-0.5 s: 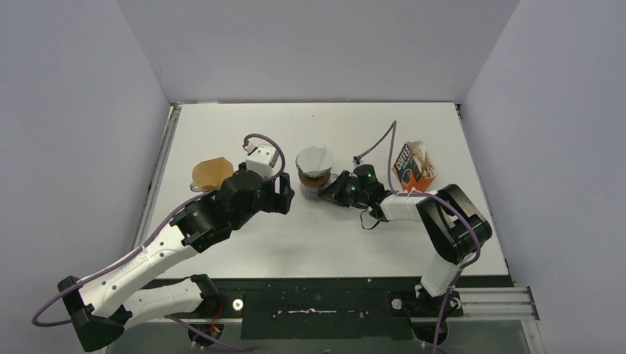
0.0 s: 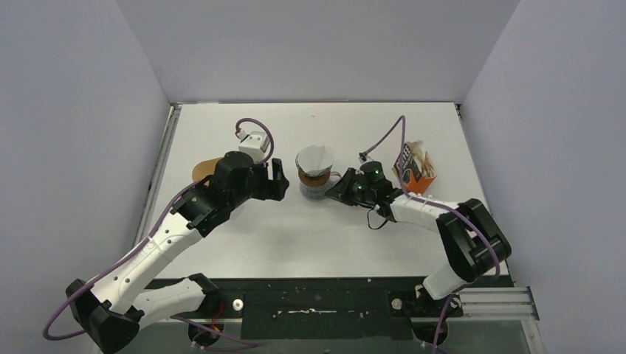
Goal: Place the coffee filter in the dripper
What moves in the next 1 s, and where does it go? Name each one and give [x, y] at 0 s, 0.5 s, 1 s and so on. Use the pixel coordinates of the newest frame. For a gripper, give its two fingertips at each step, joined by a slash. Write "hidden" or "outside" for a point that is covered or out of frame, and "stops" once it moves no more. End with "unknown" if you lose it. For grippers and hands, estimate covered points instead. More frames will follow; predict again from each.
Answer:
robot's left gripper: [266, 178]/[288, 182] [253, 153]/[276, 155] [217, 130]/[245, 131]
robot's right gripper: [327, 193]/[329, 194] [369, 163]/[386, 170] [402, 124]/[436, 135]

